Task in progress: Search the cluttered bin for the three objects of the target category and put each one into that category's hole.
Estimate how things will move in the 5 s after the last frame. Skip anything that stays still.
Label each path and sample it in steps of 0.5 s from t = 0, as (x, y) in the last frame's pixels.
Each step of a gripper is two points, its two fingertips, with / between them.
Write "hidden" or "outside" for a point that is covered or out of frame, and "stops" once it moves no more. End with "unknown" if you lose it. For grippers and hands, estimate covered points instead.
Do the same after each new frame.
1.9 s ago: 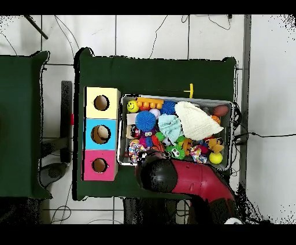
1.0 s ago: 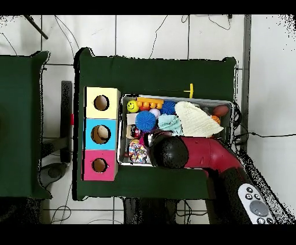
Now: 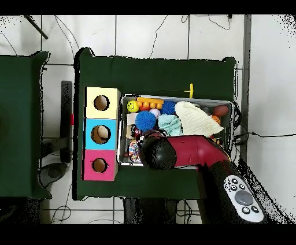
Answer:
gripper: (144, 134)/(154, 132) (135, 132)/(144, 129) (133, 136)/(142, 133) (140, 140)/(149, 137) (144, 144)/(153, 141) (144, 148)/(153, 146) (144, 154)/(153, 151) (143, 163)/(152, 160) (140, 162)/(149, 160) (137, 162)/(145, 160) (135, 162)/(144, 160)

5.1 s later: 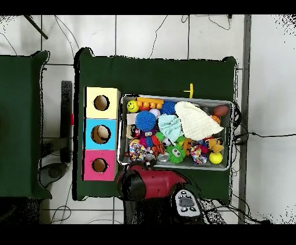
multicolored patterned fabric bow: (138, 152) (138, 152) (138, 152) (139, 152) (139, 153) (139, 153) (138, 154) (133, 152) (115, 155) (105, 149) (96, 145)
gripper: (135, 162)/(144, 160) (135, 162)/(143, 159) (135, 161)/(143, 159) (135, 160)/(143, 158) (134, 159)/(142, 158) (137, 159)/(139, 159) (137, 159)/(137, 159) (131, 159)/(131, 159) (116, 165)/(116, 165) (106, 158)/(106, 158) (97, 153)/(97, 153)

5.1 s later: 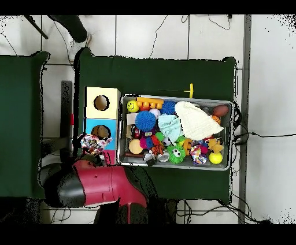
multicolored patterned fabric bow: (96, 144) (96, 135) (93, 111) (89, 92) (91, 88) (97, 86) (103, 89) (105, 94) (102, 97) (100, 97) (99, 96)
gripper: (96, 153)/(96, 153) (97, 143)/(97, 143) (93, 117)/(93, 117) (90, 98)/(90, 98) (91, 96)/(91, 96) (98, 97)/(98, 97) (105, 98)/(105, 98) (105, 101)/(105, 101) (102, 107)/(102, 107) (101, 107)/(101, 107) (97, 103)/(105, 103)

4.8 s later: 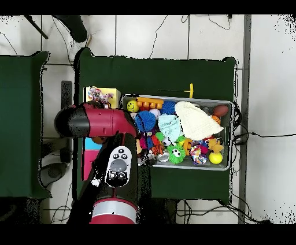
multicolored patterned fabric bow: (99, 97) (99, 96) (99, 96) (99, 96) (99, 96) (98, 94) (95, 90) stops
gripper: (99, 105)/(102, 105) (97, 103)/(105, 103) (97, 103)/(105, 103) (97, 103)/(104, 103) (96, 104)/(104, 103) (99, 104)/(99, 104) (95, 99)/(95, 99) (89, 99)/(97, 99) (84, 100)/(94, 100) (82, 101)/(92, 101) (81, 100)/(91, 100)

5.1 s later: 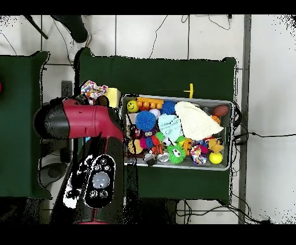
gripper: (81, 100)/(91, 99) (84, 91)/(92, 90) (93, 87)/(93, 87) (93, 87)/(93, 87) (94, 91)/(94, 91) (96, 92)/(96, 92) (104, 91)/(104, 91) (111, 93)/(111, 93) (112, 98)/(112, 98) (105, 99)/(105, 99) (92, 98)/(92, 98)

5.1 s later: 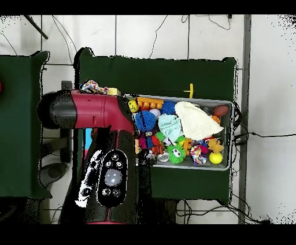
multicolored patterned fabric bow: (93, 91) (93, 91) (93, 91) (94, 91) (95, 90) (96, 90) (97, 90) (98, 93) (98, 98) stops
gripper: (91, 95)/(91, 95) (91, 90)/(91, 90) (92, 91)/(92, 91) (94, 92)/(94, 92) (94, 87)/(94, 87) (98, 86)/(98, 86) (102, 85)/(102, 85) (99, 89)/(99, 89) (94, 94)/(94, 94) (98, 93)/(98, 93) (105, 91)/(105, 91)

